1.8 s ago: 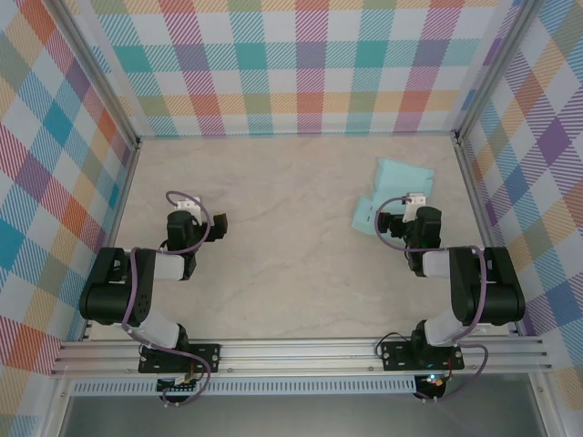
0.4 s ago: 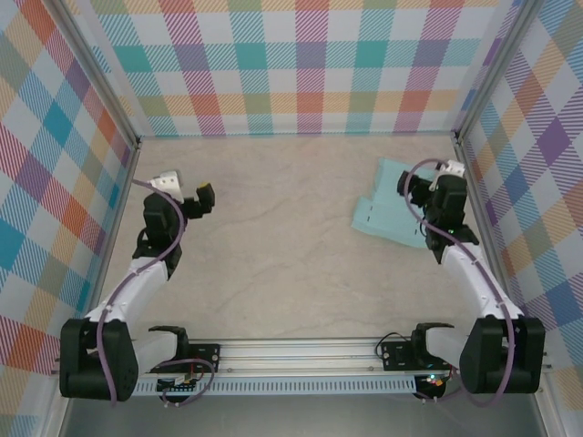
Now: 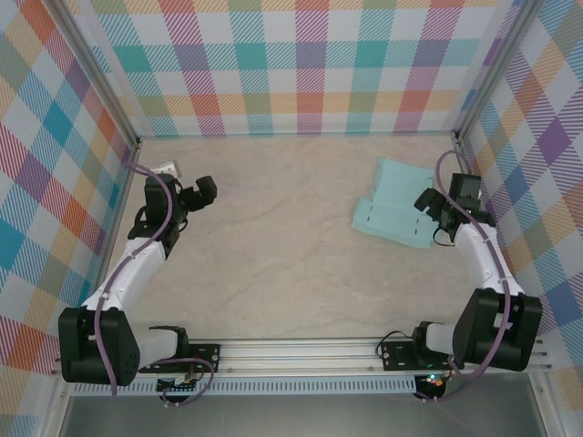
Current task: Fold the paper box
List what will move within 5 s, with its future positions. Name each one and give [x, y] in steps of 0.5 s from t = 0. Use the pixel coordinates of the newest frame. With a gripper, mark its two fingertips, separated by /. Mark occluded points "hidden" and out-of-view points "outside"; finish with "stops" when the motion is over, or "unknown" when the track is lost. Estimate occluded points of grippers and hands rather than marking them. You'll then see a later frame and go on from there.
light blue paper box: [398, 205] [398, 205] [362, 211] [329, 229] [312, 248] [309, 239] [308, 230] [312, 206] [314, 211] [318, 222] [330, 248]
robot's left gripper: [177, 192]/[207, 181] [197, 200]/[224, 192] [199, 200]/[226, 192] [195, 192]/[224, 187] [239, 217]/[259, 216] [262, 235]/[269, 233] [270, 225]/[270, 225] [274, 204]/[274, 204] [276, 200]/[276, 200] [263, 198]/[276, 197] [246, 189]/[262, 189]
robot's right gripper: [425, 202]/[452, 221] [433, 224]/[449, 241] [416, 217]/[417, 217] [355, 218]/[355, 218] [340, 209]/[340, 209] [336, 203]/[336, 203] [351, 187]/[361, 173] [366, 202]/[379, 198] [361, 200]/[363, 199] [355, 203]/[355, 203] [348, 214]/[348, 214]

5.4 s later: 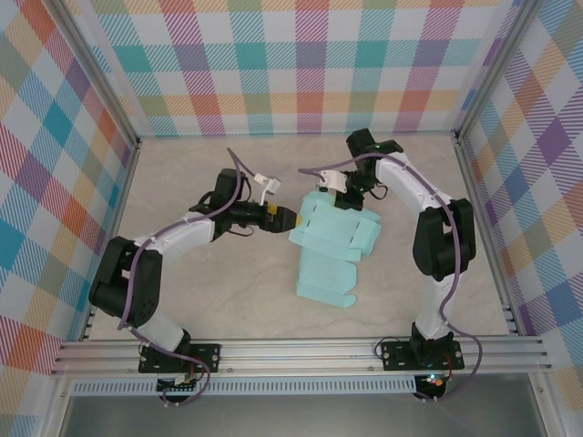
light blue paper box: [332, 247] [332, 249] [335, 244] [334, 233] [334, 229] [333, 230] [332, 231] [332, 233] [333, 237] [331, 235] [337, 235]
robot's left gripper: [285, 213]/[299, 219] [299, 216]/[306, 219] [303, 216]/[303, 216] [298, 211]/[298, 211] [297, 207]/[297, 207] [295, 207]/[295, 207] [294, 211]/[295, 211] [297, 213]/[297, 213] [299, 215]/[299, 215] [297, 214]/[297, 214] [293, 216]/[297, 218]
robot's right gripper: [336, 205]/[336, 205] [337, 207]/[337, 207] [336, 209]/[341, 195] [309, 211]/[324, 200] [295, 236]/[312, 227] [313, 223]/[326, 220] [313, 227]/[324, 228] [317, 194]/[328, 211] [312, 180]/[322, 198] [321, 184]/[328, 199] [320, 195]/[320, 195]

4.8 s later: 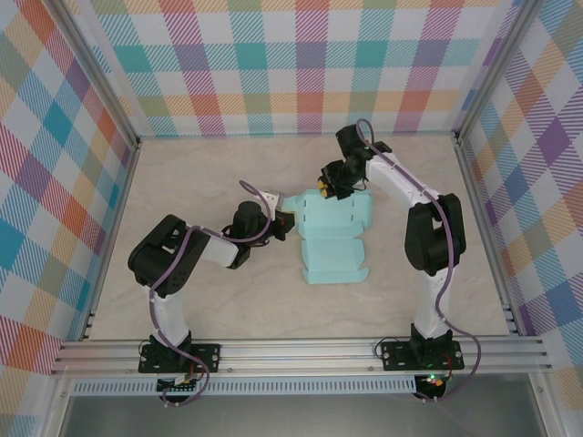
light blue paper box: [331, 233] [347, 237] [328, 211] [330, 210] [332, 209] [333, 208] [332, 210] [332, 209] [331, 205] [328, 216] [326, 239]
robot's left gripper: [295, 214]/[295, 214] [290, 219]/[302, 222] [267, 212]/[282, 219] [264, 214]/[279, 224] [288, 210]/[300, 222] [292, 207]/[305, 217] [296, 206]/[308, 211] [298, 205]/[309, 208] [289, 203]/[300, 204] [286, 195]/[295, 199] [301, 212]/[306, 221]
robot's right gripper: [321, 189]/[322, 193] [321, 200]/[321, 200] [306, 181]/[306, 181] [305, 186]/[305, 186] [305, 194]/[305, 194] [304, 197]/[304, 197] [307, 201]/[307, 201] [312, 201]/[313, 203] [332, 187]/[338, 198] [359, 156]/[376, 156] [325, 197]/[336, 183]

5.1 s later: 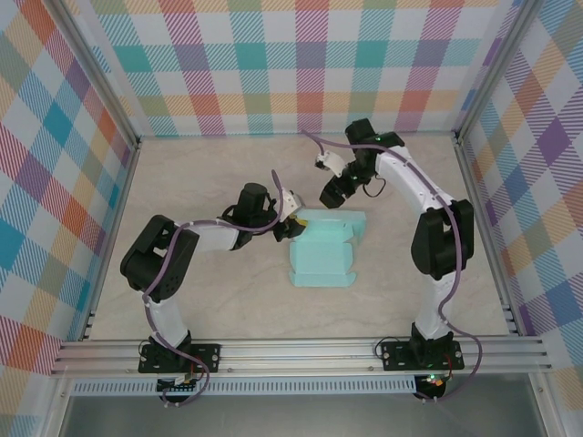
light blue paper box: [325, 244] [328, 242] [325, 240] [325, 239] [325, 239] [324, 238] [331, 240] [333, 240] [324, 250] [312, 265] [307, 271]
robot's left gripper: [302, 214]/[306, 223] [301, 213]/[306, 222] [288, 213]/[302, 226] [295, 214]/[302, 218] [301, 208]/[303, 209] [308, 205]/[312, 207] [320, 205]/[329, 212] [306, 223]/[314, 231] [288, 235]/[297, 242] [282, 241]/[290, 248] [291, 238]/[292, 239]
robot's right gripper: [324, 202]/[333, 189] [326, 216]/[334, 206] [326, 218]/[332, 210] [325, 217]/[332, 211] [324, 217]/[332, 211] [330, 216]/[337, 211] [341, 217]/[349, 214] [342, 218]/[349, 215] [329, 227]/[334, 222] [315, 246]/[318, 240] [315, 249]/[318, 244]

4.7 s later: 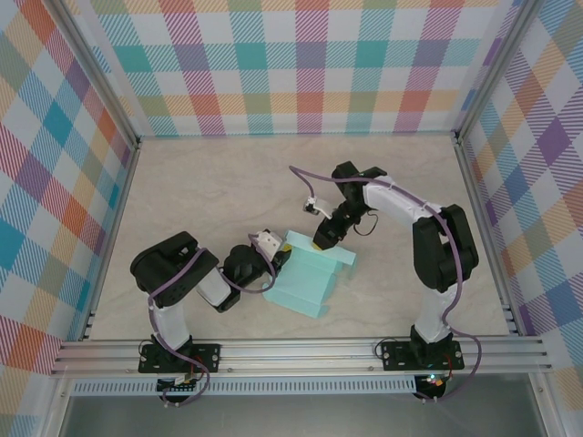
light blue paper box: [308, 271] [306, 270] [305, 269] [306, 267] [305, 264] [304, 261] [305, 262] [305, 262] [303, 261] [304, 259] [307, 257]
robot's left gripper: [286, 240]/[291, 244] [294, 235]/[296, 237] [295, 236]/[298, 238] [297, 234]/[298, 235] [294, 230]/[295, 231] [295, 227]/[301, 230] [298, 229]/[299, 230] [296, 228]/[299, 230] [292, 229]/[293, 230] [290, 228]/[297, 231] [287, 228]/[297, 234]
robot's right gripper: [314, 248]/[317, 242] [316, 248]/[319, 243] [316, 247]/[320, 242] [318, 245]/[321, 240] [314, 241]/[318, 236] [316, 240]/[319, 237] [318, 240]/[322, 237] [316, 240]/[320, 238] [317, 240]/[321, 237] [322, 236]/[329, 231] [323, 239]/[329, 234]

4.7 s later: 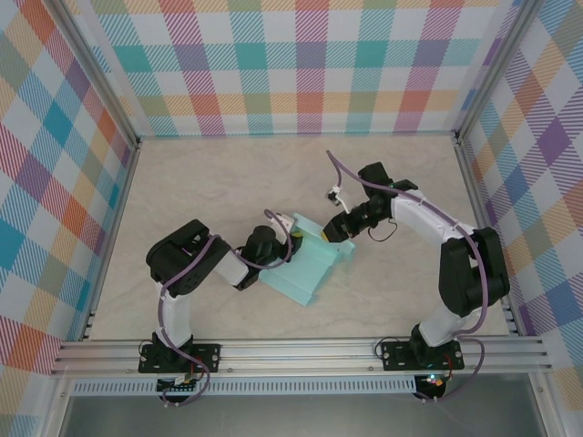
light blue paper box: [306, 258] [307, 256] [309, 254] [308, 252] [305, 251] [306, 252] [309, 254] [310, 254] [310, 254] [310, 254] [315, 244]
robot's left gripper: [291, 228]/[299, 233] [284, 228]/[293, 233] [289, 227]/[289, 227] [290, 227]/[291, 227] [296, 222]/[297, 223] [286, 234]/[290, 241] [285, 189]/[296, 202] [221, 180]/[244, 184] [215, 192]/[239, 188] [218, 196]/[242, 192] [216, 198]/[240, 194]
robot's right gripper: [322, 237]/[329, 232] [323, 239]/[329, 235] [324, 236]/[329, 231] [326, 228]/[336, 219] [349, 196]/[366, 193] [366, 193]/[383, 196] [353, 205]/[367, 204] [315, 230]/[324, 224] [316, 226]/[326, 219] [315, 238]/[321, 228] [321, 237]/[321, 236]

